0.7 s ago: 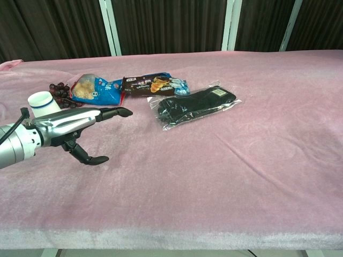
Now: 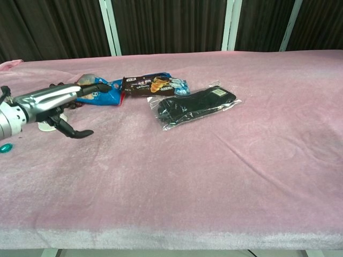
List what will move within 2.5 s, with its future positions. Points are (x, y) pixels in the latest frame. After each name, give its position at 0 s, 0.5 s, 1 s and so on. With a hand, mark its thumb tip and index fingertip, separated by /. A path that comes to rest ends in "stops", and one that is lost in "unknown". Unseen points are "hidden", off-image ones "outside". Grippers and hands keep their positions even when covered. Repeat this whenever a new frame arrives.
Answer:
white paper cup with blue stripe: (48, 111) (48, 111) (48, 111) (41, 113) (10, 118) (4, 135)
five-fingered robot hand: (93, 132)/(111, 88) (56, 107)/(67, 70) (52, 112)/(61, 87) (47, 112)/(54, 97) (15, 119)/(27, 100) (10, 135)/(23, 115)

